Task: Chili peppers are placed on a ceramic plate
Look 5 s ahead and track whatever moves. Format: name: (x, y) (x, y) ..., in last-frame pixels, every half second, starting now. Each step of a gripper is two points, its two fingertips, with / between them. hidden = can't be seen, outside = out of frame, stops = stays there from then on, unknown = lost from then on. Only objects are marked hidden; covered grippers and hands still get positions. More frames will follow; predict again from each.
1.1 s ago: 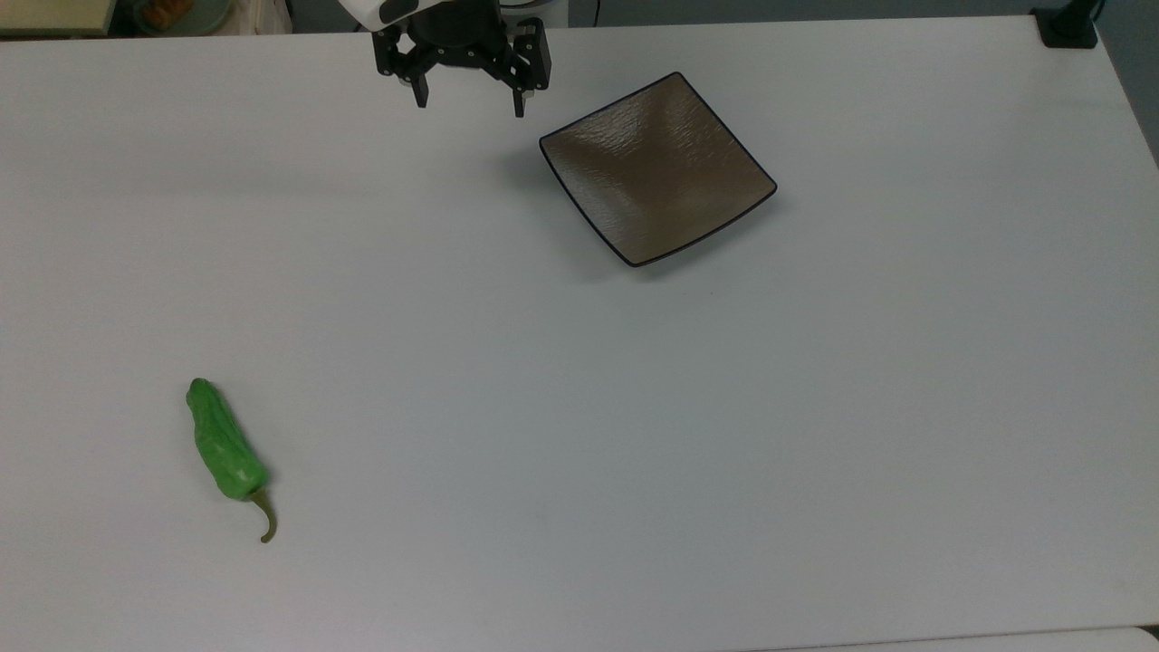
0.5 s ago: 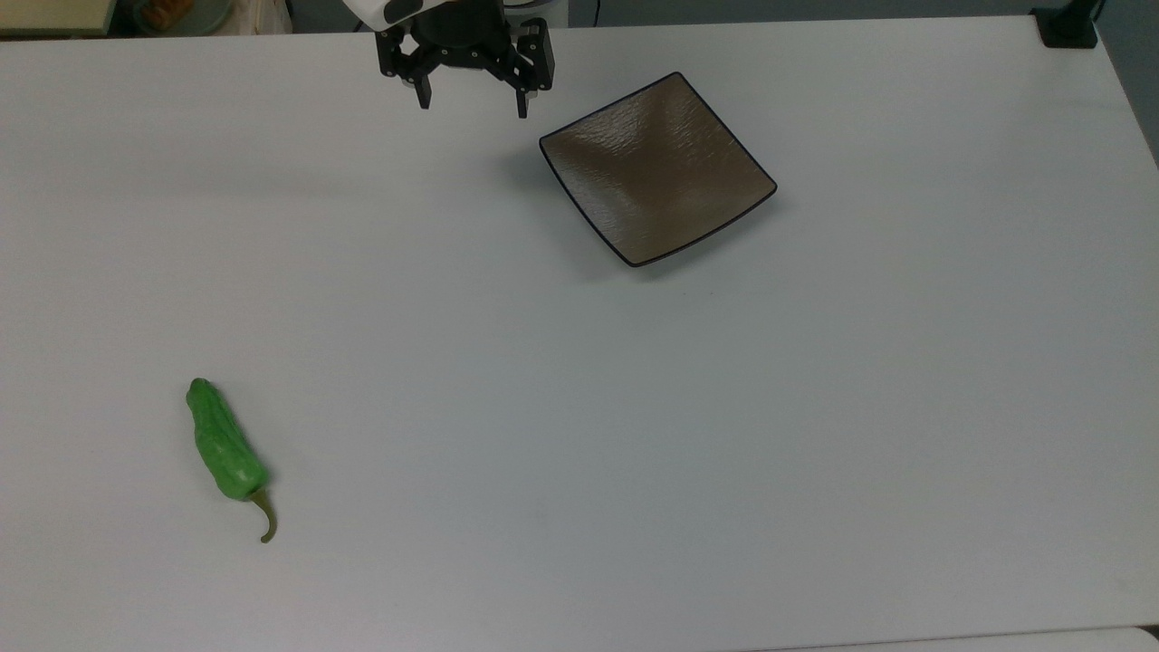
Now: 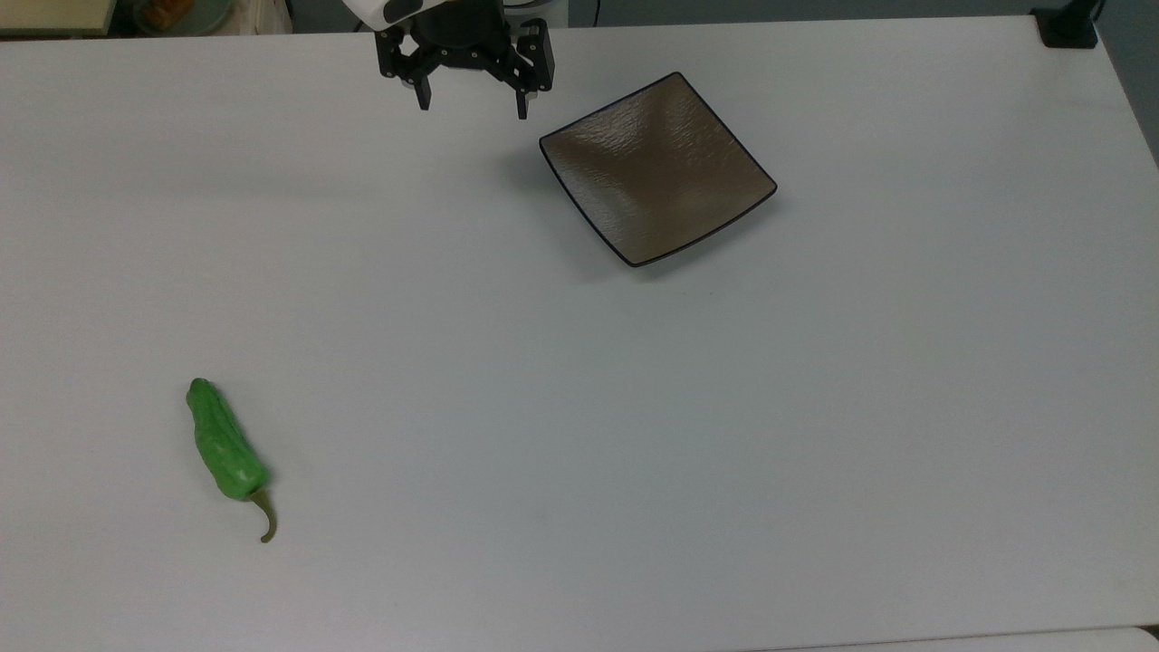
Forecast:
green chili pepper: (228, 447) (228, 447) (228, 447) (228, 447) (228, 447) (228, 447) (228, 447) (228, 447) (231, 462) (233, 465) (269, 448)
gripper: (430, 104)/(519, 111) (406, 122)/(498, 130) (323, 181)/(419, 183) (244, 266)/(343, 265) (175, 362)/(277, 364) (139, 420)/(240, 423) (157, 442)/(253, 447) (184, 451)/(274, 453) (207, 461)/(252, 462) (209, 463)/(253, 464) (226, 451)/(274, 452)

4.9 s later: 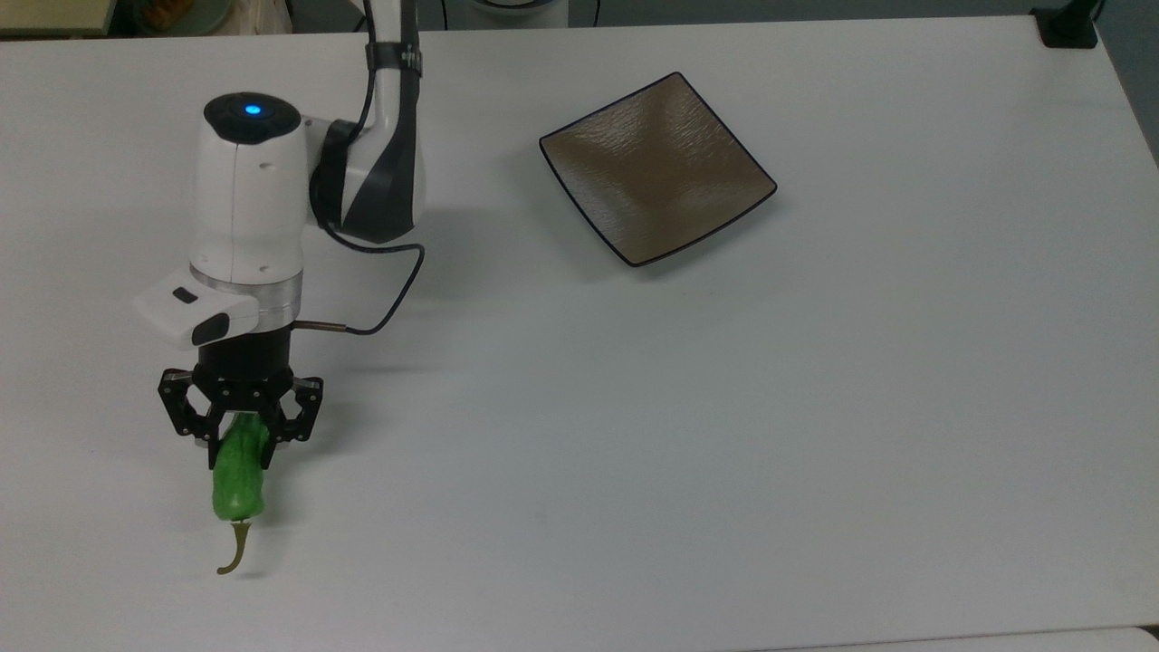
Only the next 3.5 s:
green chili pepper: (239, 469) (338, 399) (455, 316) (558, 242) (638, 199) (662, 194) stops
gripper: (215, 462)/(261, 464) (305, 398)/(352, 397) (437, 302)/(479, 296) (536, 236)/(577, 228) (625, 189)/(665, 179) (625, 182)/(702, 162) (608, 170)/(689, 151) (504, 120)/(587, 112)

